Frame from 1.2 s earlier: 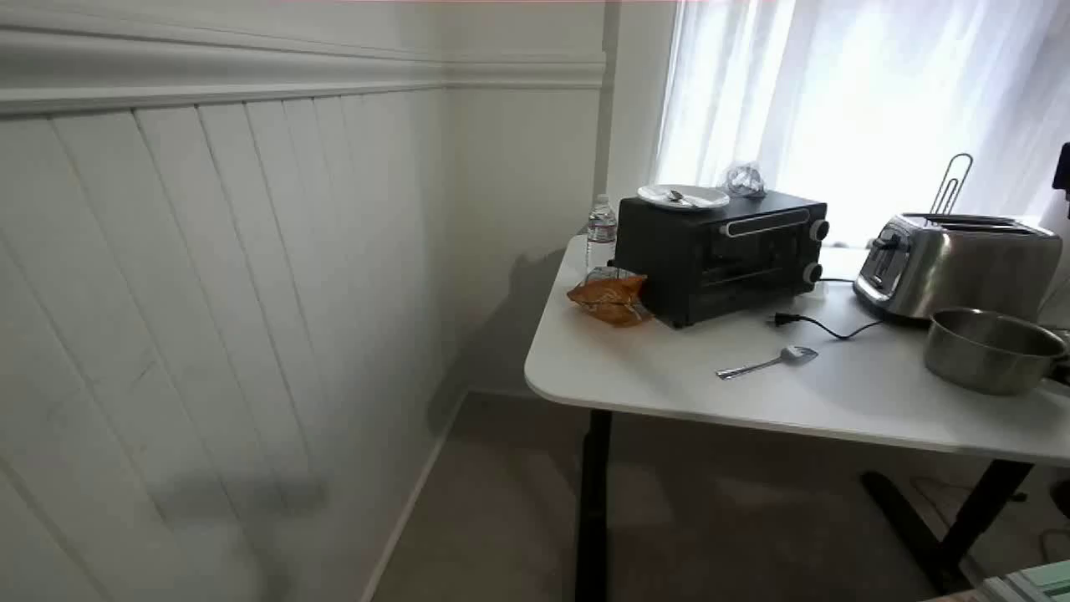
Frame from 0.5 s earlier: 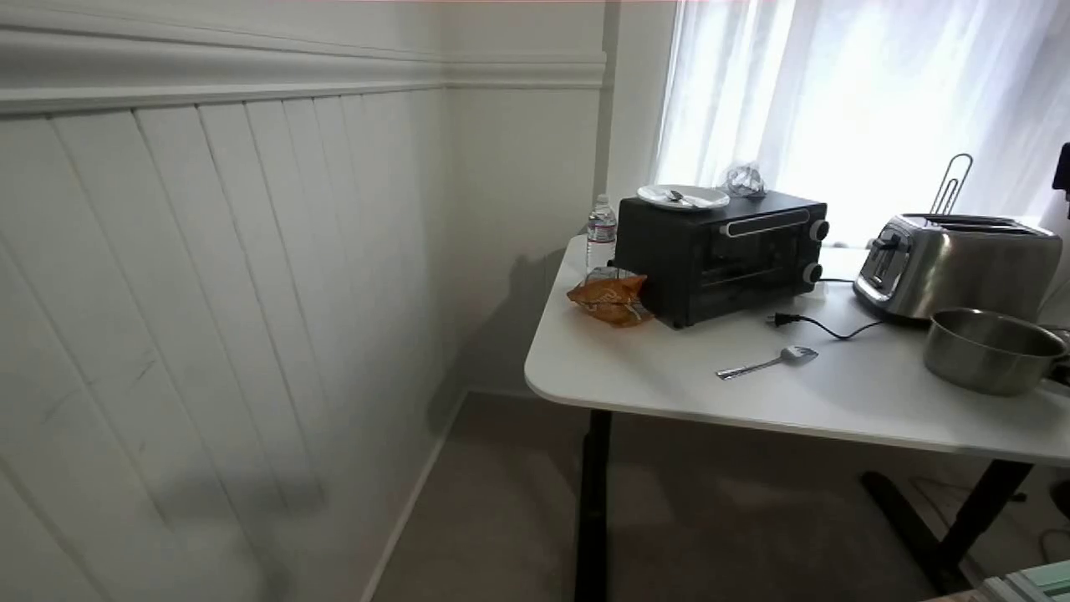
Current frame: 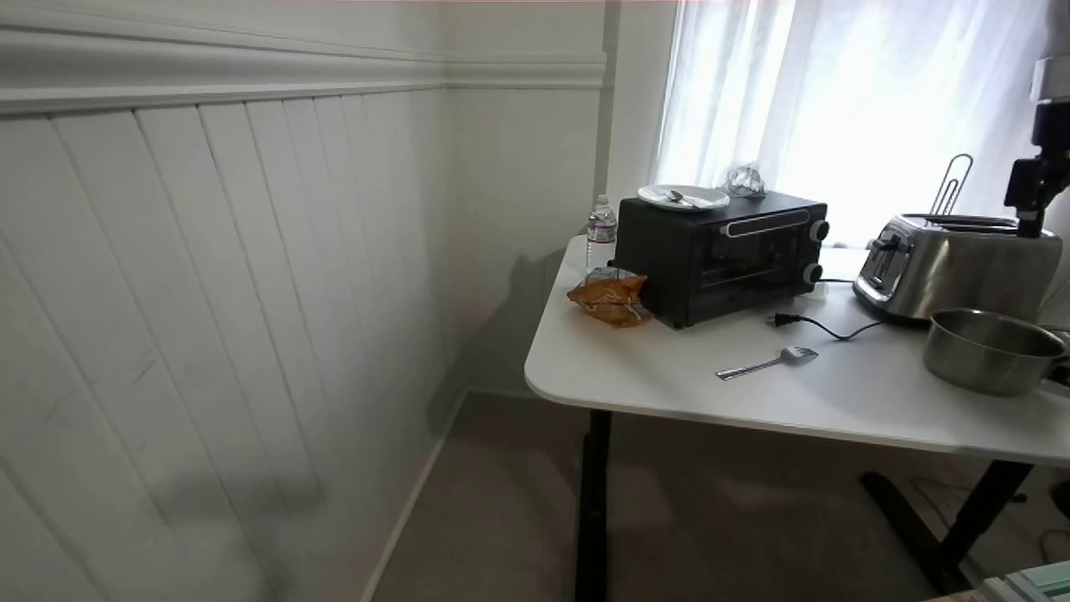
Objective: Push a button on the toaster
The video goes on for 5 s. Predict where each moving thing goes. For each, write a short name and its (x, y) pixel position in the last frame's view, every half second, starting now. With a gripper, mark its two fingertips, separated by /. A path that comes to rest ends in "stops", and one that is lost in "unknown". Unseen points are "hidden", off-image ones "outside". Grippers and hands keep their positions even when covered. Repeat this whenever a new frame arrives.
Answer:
gripper: outside/(1031, 237) (995, 232)/(970, 253) (955, 243)/(955, 273) (925, 247)/(935, 280) (910, 251)/(922, 283) (902, 271)/(914, 293) (892, 290)/(896, 296) (885, 291)/(885, 292) (879, 291)/(879, 291) stops

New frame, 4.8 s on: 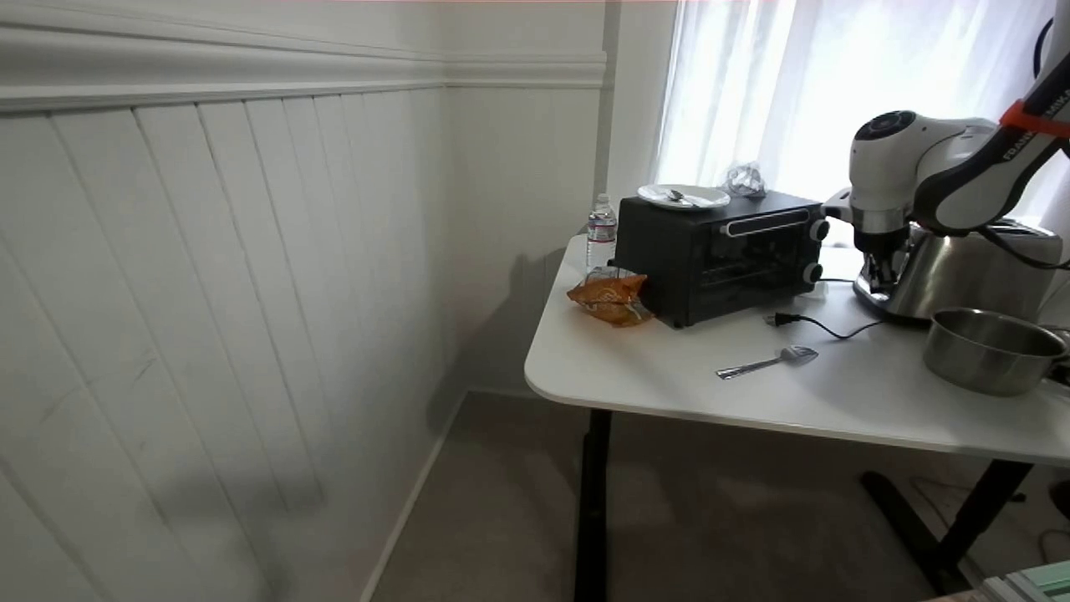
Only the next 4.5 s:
gripper: (876, 292)/(876, 292) (870, 287)/(870, 287) (867, 283)/(867, 283) (866, 282)/(866, 283) (862, 279)/(862, 280) (862, 279)/(862, 280) (861, 292)/(861, 292) (860, 292)/(862, 302) (882, 252)/(880, 266) (914, 193)/(889, 207)

